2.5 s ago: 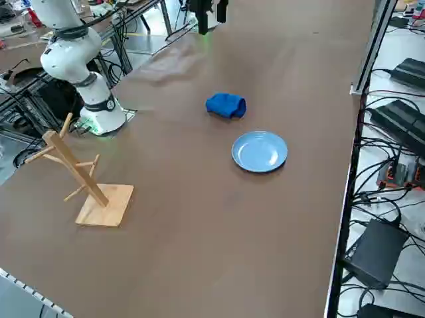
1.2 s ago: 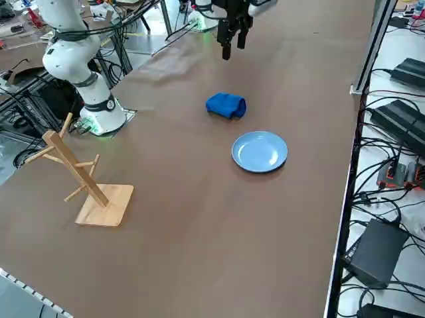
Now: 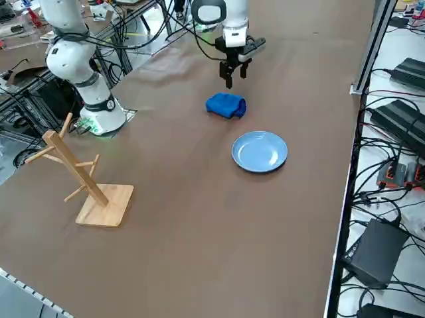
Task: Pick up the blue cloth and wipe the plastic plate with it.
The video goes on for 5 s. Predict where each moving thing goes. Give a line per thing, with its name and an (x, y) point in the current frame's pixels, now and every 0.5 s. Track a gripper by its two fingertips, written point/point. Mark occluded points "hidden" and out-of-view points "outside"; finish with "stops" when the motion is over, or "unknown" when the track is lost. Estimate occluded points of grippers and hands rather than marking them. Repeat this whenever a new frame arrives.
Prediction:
blue cloth: (226, 105) (226, 105) (226, 105) (226, 105) (226, 106) (227, 106) (227, 106) (227, 106) (229, 106) (232, 105) (236, 97)
gripper: (229, 88)/(244, 78) (227, 99)/(241, 88) (228, 100)/(242, 90) (227, 104)/(241, 95) (223, 107)/(238, 98) (222, 108)/(237, 99) (221, 111)/(235, 102) (225, 111)/(234, 104) (229, 108)/(231, 106) (233, 106)/(235, 105) (238, 98)/(240, 97)

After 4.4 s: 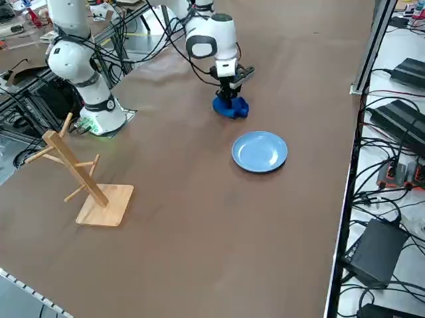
blue cloth: (230, 107) (235, 99) (238, 96) (234, 109) (235, 126) (240, 145) (243, 148) (246, 152) (251, 156) stops
gripper: (231, 108)/(233, 106) (238, 100)/(239, 99) (241, 90)/(242, 88) (237, 106)/(239, 105) (236, 122)/(237, 121) (242, 143)/(243, 141) (244, 146)/(245, 144) (253, 154)/(254, 152) (254, 157)/(255, 156) stops

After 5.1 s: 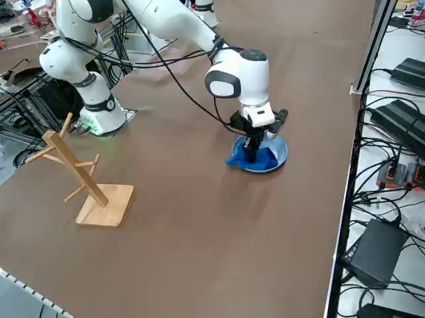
blue cloth: (252, 158) (253, 157) (257, 153) (265, 146) (269, 147) (270, 154) (266, 154) (262, 155) (265, 153) (269, 152) (269, 152)
gripper: (254, 160)/(255, 159) (254, 159)/(256, 157) (258, 150)/(259, 148) (267, 139)/(268, 137) (276, 144)/(277, 142) (275, 155)/(276, 154) (271, 161)/(272, 160) (264, 159)/(265, 157) (262, 149)/(263, 148) (270, 148)/(271, 146) (278, 154)/(279, 152)

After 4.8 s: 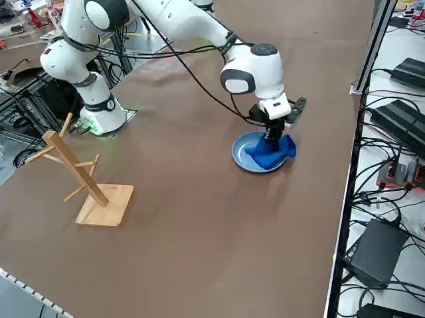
blue cloth: (271, 151) (266, 153) (262, 154) (259, 152) (261, 149) (268, 149) (264, 151) (261, 154) (258, 155) (259, 151) (260, 149)
gripper: (277, 150)/(278, 148) (273, 163)/(275, 162) (268, 165)/(269, 163) (260, 154)/(261, 152) (262, 147)/(263, 146) (274, 149)/(275, 147) (273, 158)/(274, 156) (269, 164)/(270, 162) (257, 157)/(258, 156) (257, 149)/(258, 147) (270, 149)/(271, 147)

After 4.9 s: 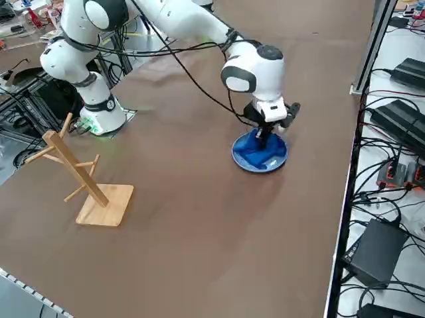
blue cloth: (260, 148) (260, 151) (260, 154) (260, 157) (264, 154) (268, 150) (269, 137) (271, 123) (270, 109) (260, 96) (251, 91)
gripper: (265, 148)/(266, 146) (276, 152)/(277, 151) (271, 165)/(272, 163) (262, 163)/(263, 161) (262, 152)/(264, 150) (271, 150)/(272, 148) (276, 149)/(277, 147) (273, 135)/(274, 133) (276, 103)/(277, 101) (269, 87)/(270, 86) (249, 86)/(250, 85)

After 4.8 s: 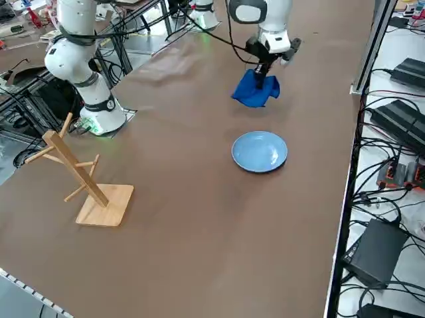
blue cloth: (256, 89) (247, 93) (238, 96) (234, 100) stops
gripper: (259, 86)/(260, 85) (241, 86)/(242, 85) (238, 94)/(240, 92) (238, 99)/(244, 92) (247, 97)/(257, 85) (258, 106)/(268, 94) (261, 115)/(270, 101) (245, 90)/(258, 77) (238, 71)/(254, 57) (231, 55)/(247, 42) (225, 39)/(242, 27)

